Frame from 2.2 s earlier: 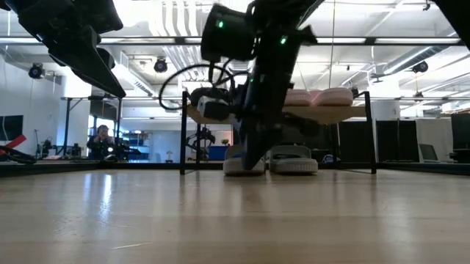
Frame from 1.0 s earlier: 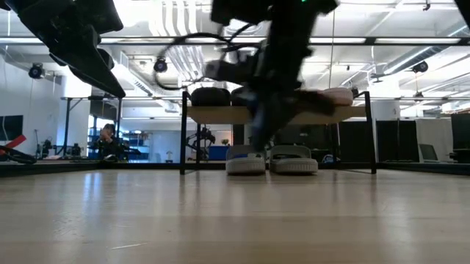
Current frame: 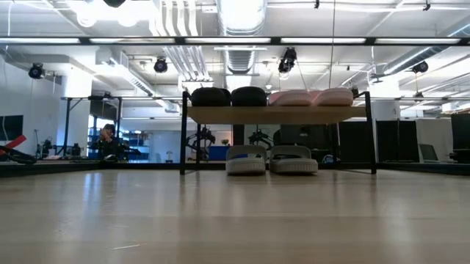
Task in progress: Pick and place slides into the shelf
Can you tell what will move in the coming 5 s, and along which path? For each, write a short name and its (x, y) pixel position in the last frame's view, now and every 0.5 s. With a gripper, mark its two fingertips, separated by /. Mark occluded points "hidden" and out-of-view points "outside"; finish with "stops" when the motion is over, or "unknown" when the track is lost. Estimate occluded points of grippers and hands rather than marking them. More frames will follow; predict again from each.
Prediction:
robot's left gripper: outside outside outside outside (147, 7)/outside (155, 5)/outside (167, 25)/(152, 2) (175, 51)/(165, 32) (176, 71)/(168, 56) (152, 92)/(147, 79) (146, 107)/(142, 96)

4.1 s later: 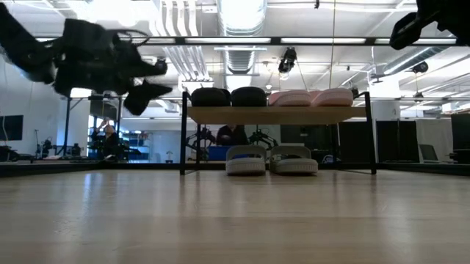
robot's left gripper: (172, 81)/(166, 66) (152, 89)/(146, 76) (143, 114)/(140, 103) (139, 103)/(133, 90) (139, 64)/(131, 45) (148, 26)/(139, 7) (118, 37)/(103, 17) (111, 73)/(97, 57) (118, 88)/(108, 76) (119, 87)/(110, 74) (122, 93)/(116, 83)
robot's right gripper: outside outside outside outside outside outside outside outside outside (385, 17)/(384, 17) (391, 36)/(391, 36)

